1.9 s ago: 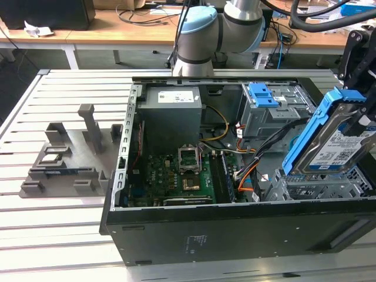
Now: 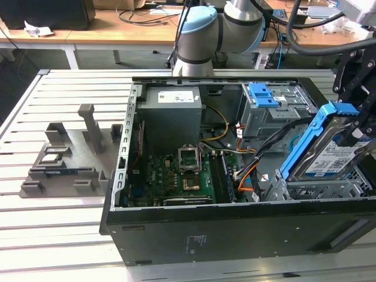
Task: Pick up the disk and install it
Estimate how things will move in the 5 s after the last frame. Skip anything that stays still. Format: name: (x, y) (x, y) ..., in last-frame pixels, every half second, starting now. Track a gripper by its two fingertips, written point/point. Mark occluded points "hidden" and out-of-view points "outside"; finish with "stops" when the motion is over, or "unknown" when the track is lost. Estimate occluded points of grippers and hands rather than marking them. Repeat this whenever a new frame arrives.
hard drive in blue caddy: (332, 147) (325, 158) (320, 165) (319, 168) (317, 170) (316, 170) (314, 169) (307, 181) (302, 188) stops
gripper: (334, 129)/(343, 143) (324, 145)/(332, 159) (323, 148)/(331, 161) (322, 150)/(329, 164) (319, 154)/(326, 168) (317, 154)/(324, 167) (316, 152)/(323, 165) (314, 148)/(323, 165) (313, 146)/(322, 163) (315, 151)/(317, 155) (315, 151)/(315, 151)

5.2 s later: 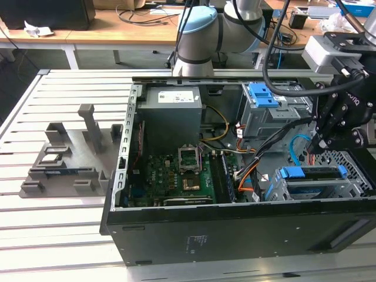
gripper: (314, 150)/(315, 150) (315, 151)/(315, 151) (315, 152)/(316, 152) (316, 153)/(316, 153) (317, 154)/(317, 154) (318, 156)/(318, 156) (318, 157)/(319, 158) stops

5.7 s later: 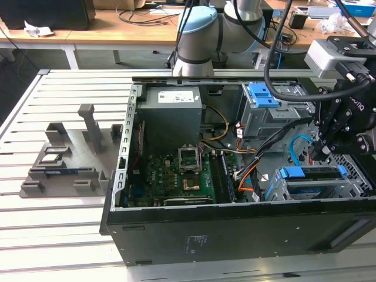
gripper: (317, 156)/(317, 156) (314, 149)/(319, 159) (319, 133)/(324, 142) (327, 127)/(332, 136) (332, 128)/(338, 137) (330, 132)/(336, 140) (327, 135)/(333, 144) (325, 140)/(330, 148) (324, 140)/(329, 149) (324, 140)/(326, 143) (324, 141)/(326, 144)

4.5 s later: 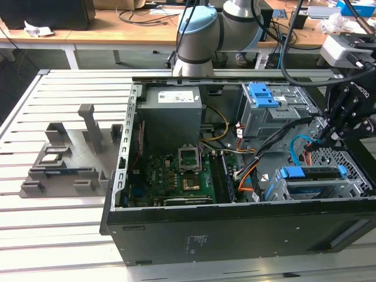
black power connector with orange wires: (319, 146) (319, 146) (319, 147) (320, 148) (321, 149) (321, 151) (320, 154) (320, 156) (322, 157) (323, 158) (325, 159)
gripper: (324, 140)/(326, 143) (324, 141)/(326, 144) (325, 143)/(327, 146) (326, 145)/(328, 148) (327, 146)/(329, 149) (327, 148)/(329, 151) (326, 151)/(328, 154) (324, 155)/(325, 158) (325, 159)/(327, 162) (328, 157)/(330, 160) (329, 156)/(331, 159)

